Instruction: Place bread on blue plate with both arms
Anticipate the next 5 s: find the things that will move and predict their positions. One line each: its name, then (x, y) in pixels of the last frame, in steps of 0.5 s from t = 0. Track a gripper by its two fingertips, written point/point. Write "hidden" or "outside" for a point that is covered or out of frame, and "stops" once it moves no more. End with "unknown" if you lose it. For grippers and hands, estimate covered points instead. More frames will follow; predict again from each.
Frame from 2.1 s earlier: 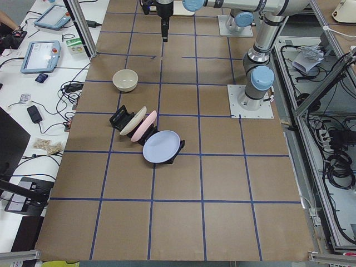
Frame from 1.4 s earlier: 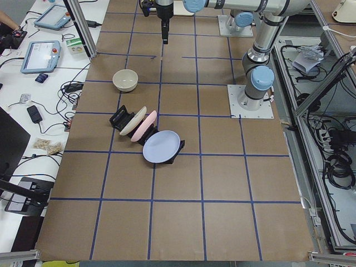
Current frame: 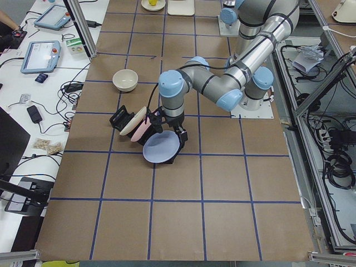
blue plate: (161, 146) (161, 146) (161, 146) (162, 146) (164, 146) (166, 141) (168, 131) (168, 103) (168, 74) (169, 55) (170, 52)
robot's left gripper: (182, 140)/(172, 126) (176, 160)/(167, 146) (175, 164)/(167, 152) (173, 161)/(170, 156) (172, 159)/(172, 158) (172, 156)/(172, 156) (177, 146)/(177, 146) (194, 119)/(194, 119) (184, 85)/(184, 85) (167, 66)/(167, 66) (172, 61)/(172, 61)
robot's right gripper: outside outside outside outside outside outside outside outside outside outside (164, 3)/(164, 2)

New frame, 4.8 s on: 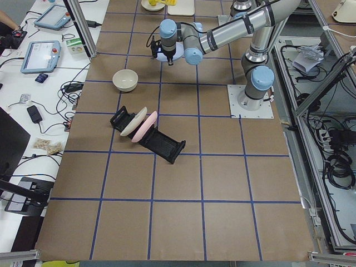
yellow ridged bread: (166, 1) (165, 9) (164, 16) (164, 26) (166, 37) (169, 47) (171, 50) (172, 51) stops
robot's left gripper: (170, 62)/(170, 62) (174, 59)/(174, 59) (174, 59)/(174, 58) (163, 60)/(162, 50) (165, 63)/(165, 51) (166, 55)/(169, 44) (163, 48)/(166, 36) (164, 45)/(166, 34) (163, 47)/(165, 36) (162, 45)/(164, 34) (162, 42)/(164, 32)
robot's right gripper: (163, 1)/(163, 1) (164, 6)/(164, 5) (163, 15)/(163, 14) (163, 28)/(163, 27) (165, 41)/(165, 40) (167, 48)/(167, 47) (168, 50)/(169, 49) (171, 52)/(172, 51) (171, 54)/(172, 49) (169, 49)/(170, 41) (165, 24)/(166, 16)

